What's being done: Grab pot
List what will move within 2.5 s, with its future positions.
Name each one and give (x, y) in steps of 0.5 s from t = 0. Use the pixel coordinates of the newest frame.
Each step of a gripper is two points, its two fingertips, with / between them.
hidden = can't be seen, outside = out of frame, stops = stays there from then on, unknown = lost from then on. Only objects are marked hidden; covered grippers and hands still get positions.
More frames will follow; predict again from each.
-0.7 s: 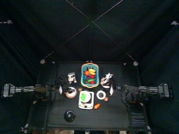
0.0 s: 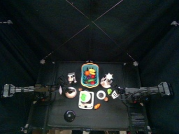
robot's left gripper: (70, 85)/(71, 90) (70, 86)/(72, 91) (70, 87)/(71, 91) (71, 89)/(71, 95) stops
robot's right gripper: (108, 97)/(111, 93) (101, 94)/(104, 92) (92, 95)/(95, 93) (89, 96)/(93, 93) (87, 96)/(91, 94) (89, 95)/(92, 93)

